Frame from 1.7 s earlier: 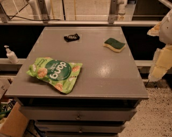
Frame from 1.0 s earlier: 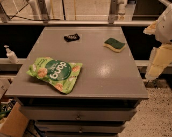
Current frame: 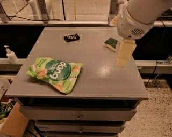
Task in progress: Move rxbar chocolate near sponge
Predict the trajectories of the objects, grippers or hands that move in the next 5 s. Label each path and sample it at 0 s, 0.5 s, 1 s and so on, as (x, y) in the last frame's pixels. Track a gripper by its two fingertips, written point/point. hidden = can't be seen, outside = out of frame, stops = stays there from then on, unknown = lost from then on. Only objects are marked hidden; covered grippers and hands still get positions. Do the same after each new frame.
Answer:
robot gripper with yellow fingers: (119, 68)/(110, 24) (106, 67)/(99, 24) (94, 66)/(88, 23) (83, 65)/(78, 23) (80, 62)/(76, 24) (80, 60)/(77, 24) (81, 58)/(79, 23) (81, 54)/(81, 23) (79, 51)/(82, 24) (78, 48)/(82, 24) (76, 47)/(82, 25)

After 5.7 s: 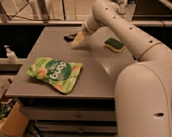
black rxbar chocolate bar: (72, 38) (72, 38) (72, 38) (71, 38) (69, 39) (66, 39) (69, 37) (74, 36) (78, 34) (84, 34) (89, 36)
robot gripper with yellow fingers: (73, 46)/(81, 27) (70, 44)/(78, 29) (69, 44)/(76, 31) (69, 44)/(76, 32) (70, 43)/(74, 34) (72, 41)/(73, 36) (75, 37)/(75, 33) (78, 33)/(78, 29) (82, 28)/(82, 26) (88, 29)/(88, 26) (93, 30)/(93, 28)

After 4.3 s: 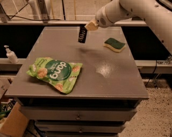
black rxbar chocolate bar: (83, 34) (88, 35) (91, 36) (93, 36) (94, 37) (93, 39) (94, 39) (97, 38) (100, 38) (100, 40) (100, 41)
robot gripper with yellow fingers: (86, 28)/(86, 26) (91, 30)/(91, 27) (95, 30)/(95, 28) (97, 30)/(97, 28) (97, 32)/(97, 29) (97, 33)/(97, 31) (99, 34)/(100, 31) (103, 34)/(103, 31) (106, 33)/(106, 31) (104, 37)/(107, 28) (103, 41)/(109, 25)

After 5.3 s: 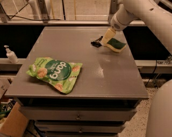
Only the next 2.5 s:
robot gripper with yellow fingers: (102, 44)/(110, 24) (102, 44)/(109, 24) (107, 44)/(116, 24) (116, 44)/(126, 25) (123, 46)/(135, 25) (131, 47)/(144, 25)

